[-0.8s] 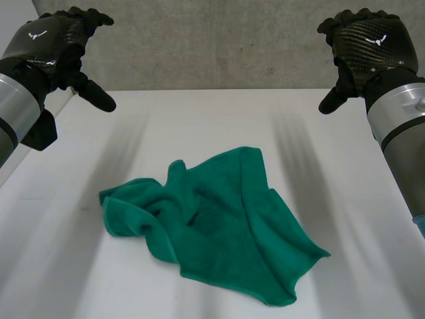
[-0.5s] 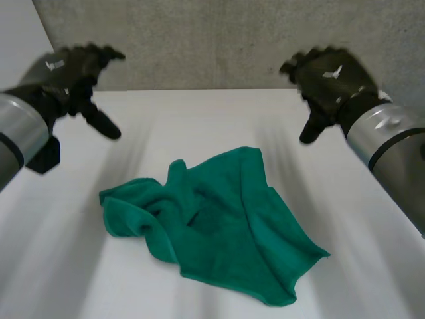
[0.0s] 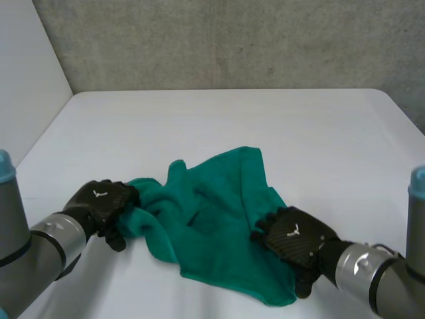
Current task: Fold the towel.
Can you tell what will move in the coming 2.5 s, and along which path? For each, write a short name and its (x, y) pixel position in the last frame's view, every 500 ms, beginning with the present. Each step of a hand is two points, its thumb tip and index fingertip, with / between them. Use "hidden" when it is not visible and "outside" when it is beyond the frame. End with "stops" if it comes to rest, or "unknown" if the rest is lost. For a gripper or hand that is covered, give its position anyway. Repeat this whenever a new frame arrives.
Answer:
green towel: (216, 223) (210, 220) (202, 206) (196, 195) (198, 131) (199, 47)
left hand: (122, 248)/(137, 201) (117, 223)/(131, 199) (110, 209)/(123, 186) (105, 198)/(117, 177) outside outside
right hand: (301, 295)/(252, 238) (304, 263)/(273, 229) (294, 236)/(271, 199) (287, 210)/(271, 172) outside outside

